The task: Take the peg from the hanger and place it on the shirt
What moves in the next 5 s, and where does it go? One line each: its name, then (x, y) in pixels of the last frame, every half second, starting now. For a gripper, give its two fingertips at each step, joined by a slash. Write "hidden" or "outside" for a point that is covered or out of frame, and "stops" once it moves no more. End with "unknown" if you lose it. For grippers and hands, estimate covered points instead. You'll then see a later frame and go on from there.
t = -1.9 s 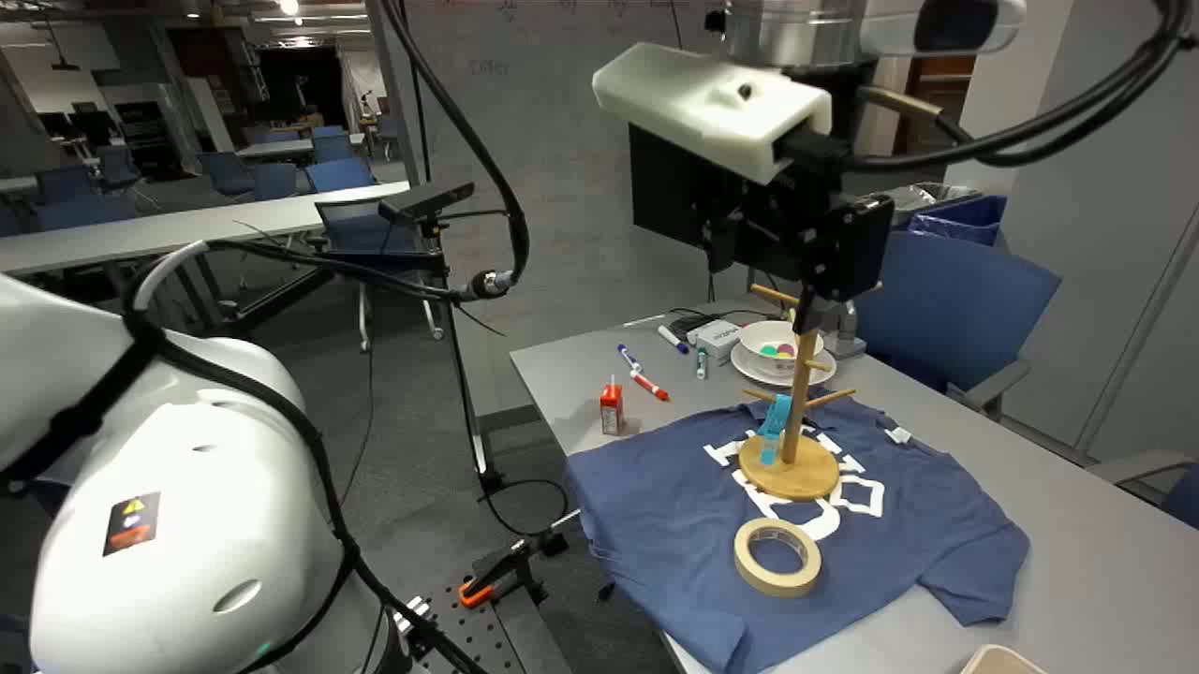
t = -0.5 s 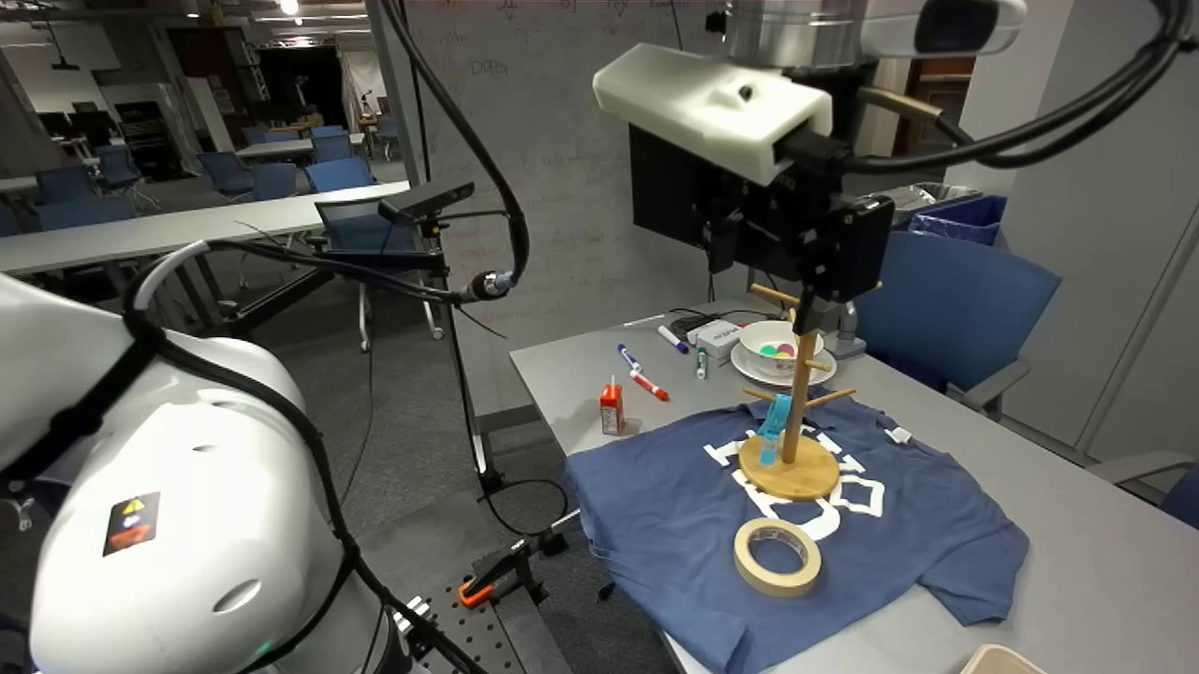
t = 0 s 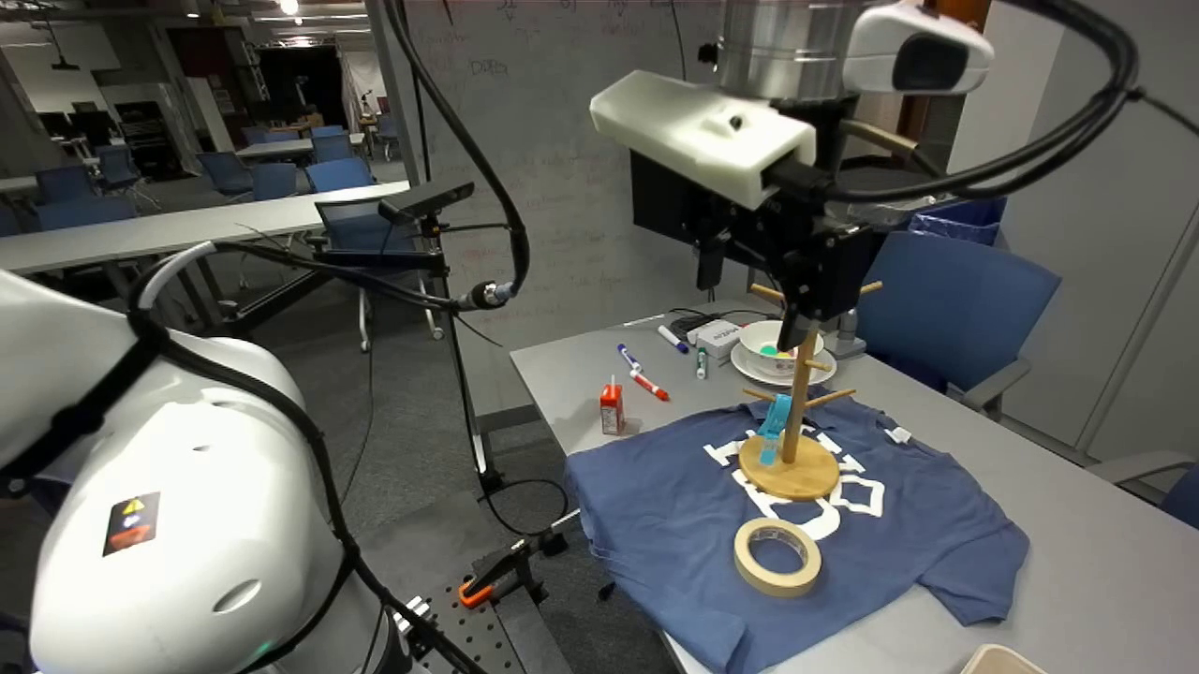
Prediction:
gripper: (791, 346)/(714, 292) (751, 385)/(683, 336) (746, 392)/(680, 356) (729, 387)/(665, 358) (731, 391)/(668, 361) (743, 428)/(682, 395) (745, 450)/(688, 414) (749, 443)/(694, 413) (748, 420)/(693, 396) (760, 434)/(704, 407) (791, 453)/(734, 424)

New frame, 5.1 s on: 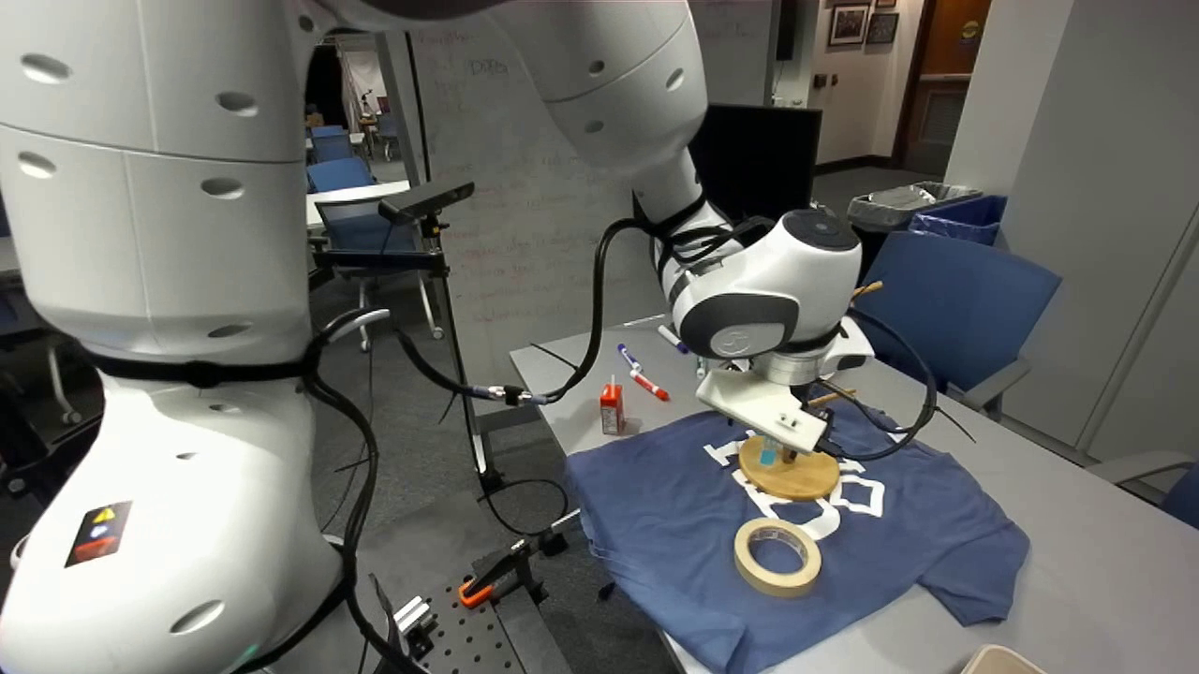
gripper: (792, 454)/(735, 424) (790, 455)/(735, 426) (784, 460)/(730, 430) (790, 468)/(736, 444) (791, 456)/(737, 434) (784, 452)/(732, 433) (780, 445)/(728, 429) (789, 438)/(738, 425) (782, 436)/(759, 430) (781, 436)/(765, 432) (770, 432)/(754, 427)

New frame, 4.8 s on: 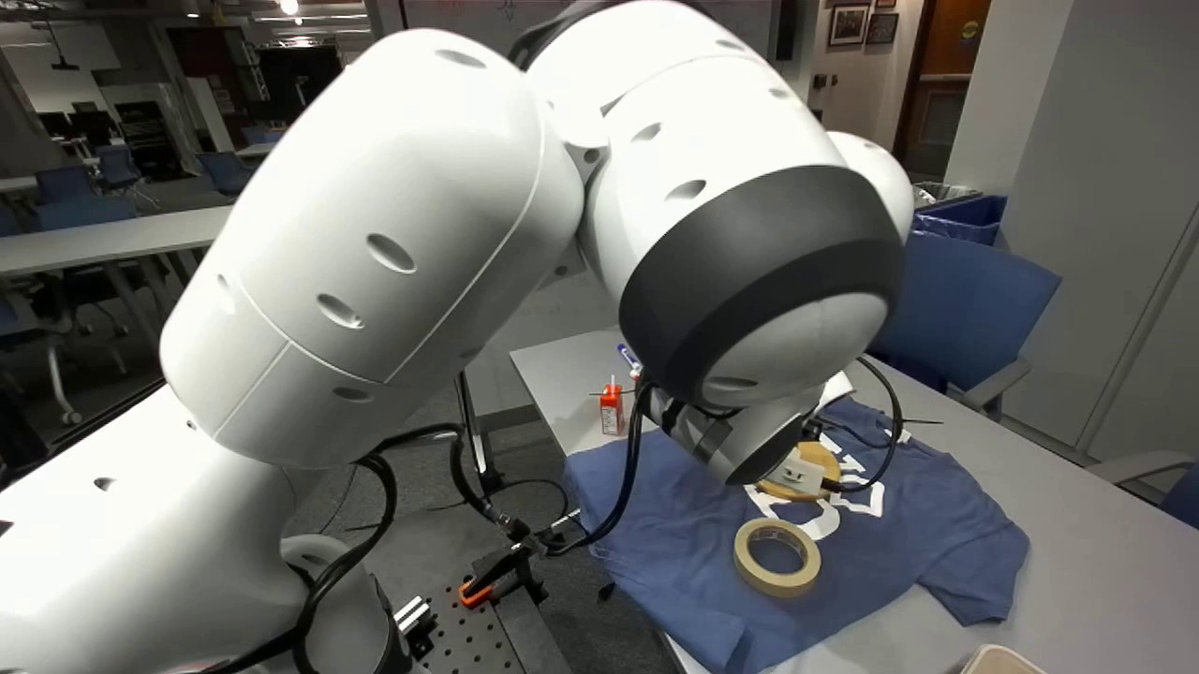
gripper: (777, 434)/(761, 430) (761, 427)/(746, 422) (742, 412)/(726, 407) (712, 407)/(697, 401) (703, 441)/(688, 432) (725, 477)/(711, 467) (737, 494)/(723, 483) (745, 493)/(726, 478) (765, 509)/(718, 476) (765, 482)/(714, 454) (757, 438)/(705, 416)

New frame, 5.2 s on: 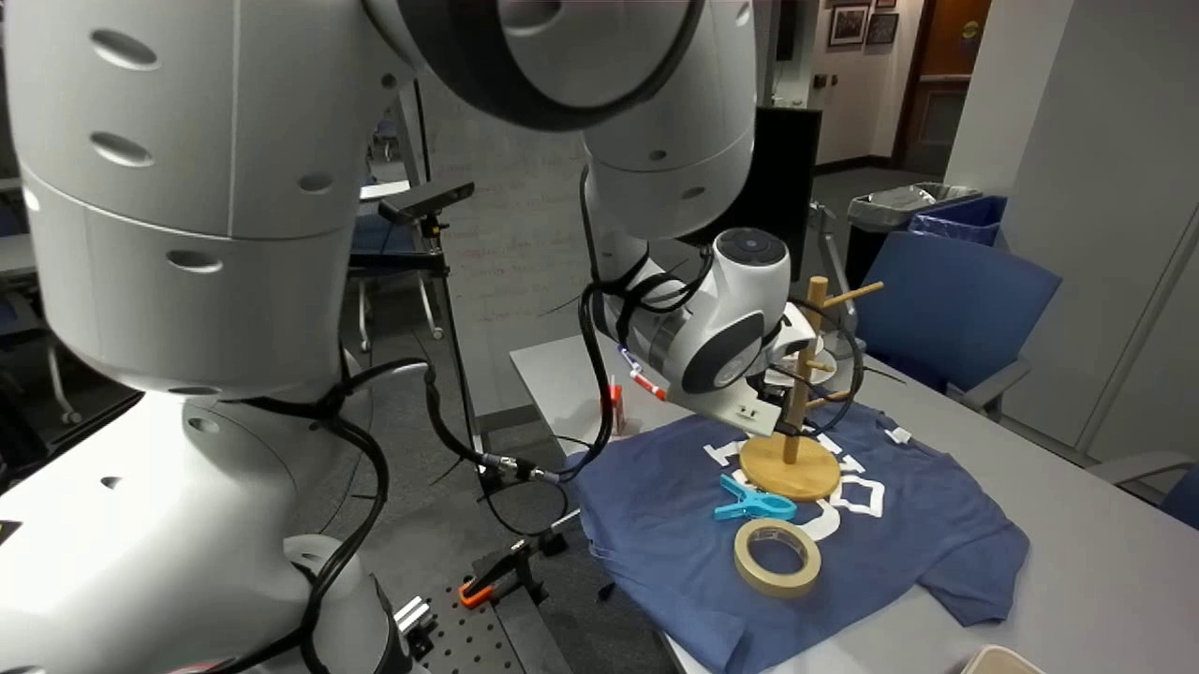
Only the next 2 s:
gripper: (759, 424)/(705, 405) (764, 407)/(706, 393) (769, 385)/(707, 376) (760, 358)/(699, 351) (764, 340)/(702, 334)

